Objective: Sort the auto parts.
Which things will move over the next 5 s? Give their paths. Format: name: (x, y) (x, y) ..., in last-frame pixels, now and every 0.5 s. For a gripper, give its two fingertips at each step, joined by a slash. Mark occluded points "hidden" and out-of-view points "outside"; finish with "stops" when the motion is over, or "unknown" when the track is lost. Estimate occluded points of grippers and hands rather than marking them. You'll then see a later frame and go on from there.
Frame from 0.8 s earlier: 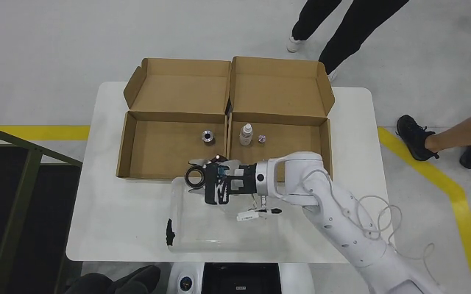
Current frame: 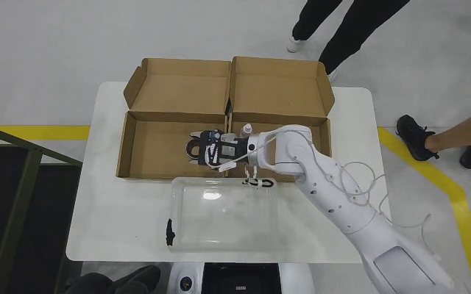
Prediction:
black cylindrical metal sleeve: (196, 150) (199, 151) (203, 153) stops
robot's right gripper: (191, 161)/(193, 138) (193, 158)/(196, 138) (196, 161)/(199, 142) (198, 163)/(200, 145) (199, 165)/(201, 142) (192, 162)/(195, 130) (189, 162)/(193, 125) (216, 170)/(228, 129) (249, 173)/(270, 139) (281, 173)/(315, 143) (298, 181)/(342, 151)

